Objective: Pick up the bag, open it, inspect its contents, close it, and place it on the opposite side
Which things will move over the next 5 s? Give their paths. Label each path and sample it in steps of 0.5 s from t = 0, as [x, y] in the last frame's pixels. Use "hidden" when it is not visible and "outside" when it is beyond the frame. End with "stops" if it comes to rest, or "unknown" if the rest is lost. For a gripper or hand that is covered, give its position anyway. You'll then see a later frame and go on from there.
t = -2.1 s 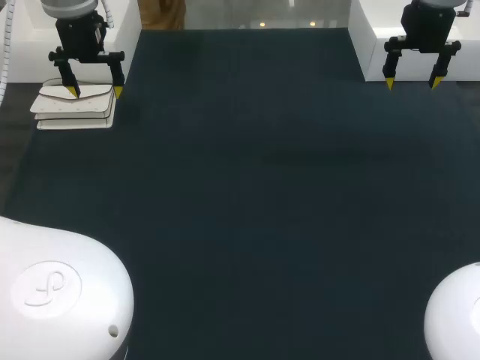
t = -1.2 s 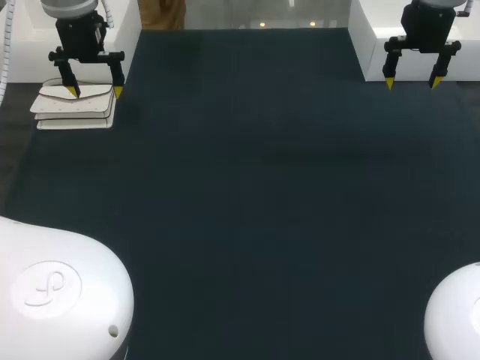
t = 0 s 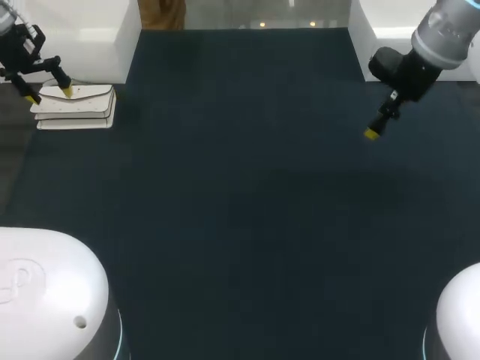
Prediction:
white handbag: [74, 106] [74, 106] [74, 106] [74, 106] [74, 106] [74, 106] [79, 108] [84, 112] [101, 126] [112, 136] [119, 143]
robot's left gripper: [52, 95] [51, 91] [40, 90] [41, 87] [33, 90] [35, 98] [36, 100] [42, 103] [63, 117] [76, 124] [77, 125]
robot's right gripper: [379, 120] [375, 124] [359, 144] [351, 156] stops

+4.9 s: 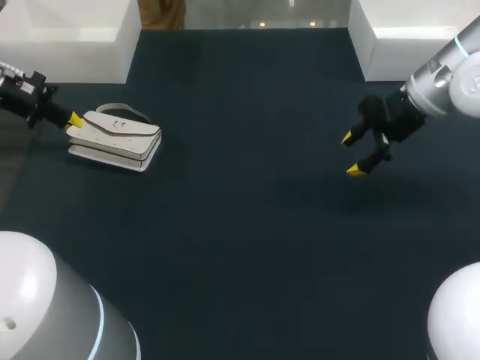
white handbag: [115, 139] [136, 159] [144, 174] [144, 179] [144, 179] [146, 180] [168, 184] [188, 187] [207, 190] [227, 192] [245, 188]
robot's left gripper: [76, 124] [95, 148] [103, 165] [99, 169] [98, 168] [104, 172] [124, 176] [140, 183] [159, 192] [187, 186] [204, 187]

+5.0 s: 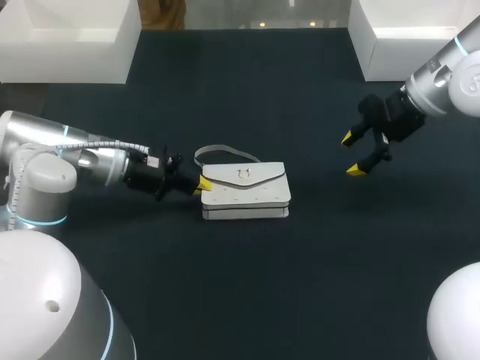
white handbag: [245, 188] [255, 178] [258, 177] stops
robot's left gripper: [204, 187] [216, 175] [217, 176] [222, 174] [207, 161] [193, 144] [188, 133] [183, 129] [185, 118] [192, 112] [200, 113]
robot's right gripper: [351, 154] [351, 154] [351, 154] [351, 154] [351, 147] [336, 142] [320, 149] [317, 150] [292, 149] [284, 167] [295, 176]

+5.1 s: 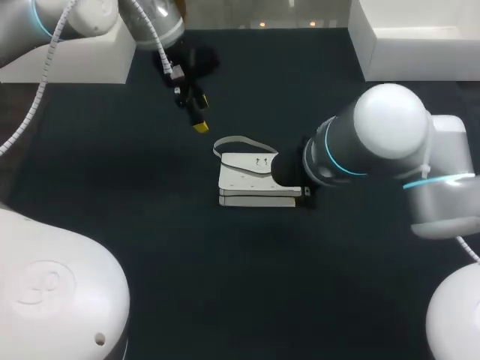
robot's left gripper: [203, 114] [215, 122] [218, 128] [219, 128] [226, 136] [225, 142] [233, 150] [236, 160] [241, 166] [244, 161] [245, 163]
robot's right gripper: [297, 177] [293, 181] [291, 181] [289, 182] stops

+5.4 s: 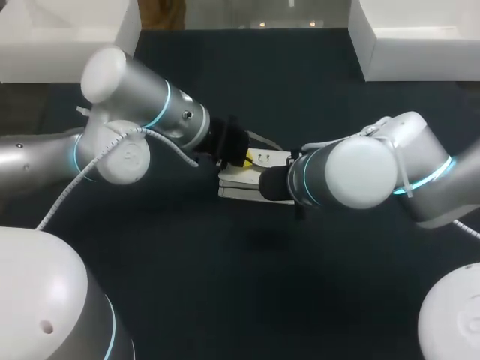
white handbag: [261, 173] [259, 171] [259, 172] [259, 173] [259, 173] [259, 172] [259, 169] [259, 166] [260, 161] [258, 153] [257, 145]
robot's left gripper: [248, 159] [244, 138] [247, 135] [247, 145] [250, 141] [252, 140] [253, 140] [251, 140] [254, 133] [254, 121] [252, 106]
robot's right gripper: [287, 182] [286, 182] [286, 182] [286, 182] [286, 182] [286, 182] [286, 182] [286, 182] [288, 180] [288, 169] [293, 154]

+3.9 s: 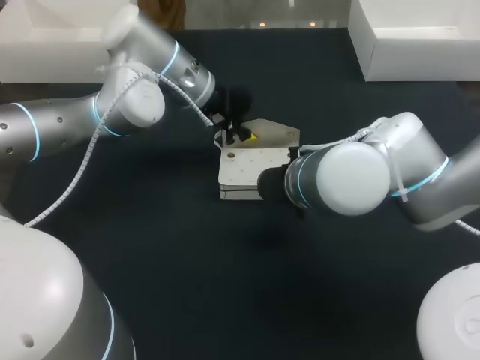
white handbag: [260, 163] [259, 155] [257, 146] [256, 138] [255, 136] [255, 135] stops
robot's left gripper: [253, 135] [255, 123] [252, 109] [250, 103] [246, 98] [246, 101] [246, 97] [246, 96] [245, 98] [244, 103] [246, 102]
robot's right gripper: [288, 181] [288, 172] [293, 157] [293, 149] [286, 129] [280, 121] [276, 126] [275, 135] [274, 131] [275, 141] [275, 144]

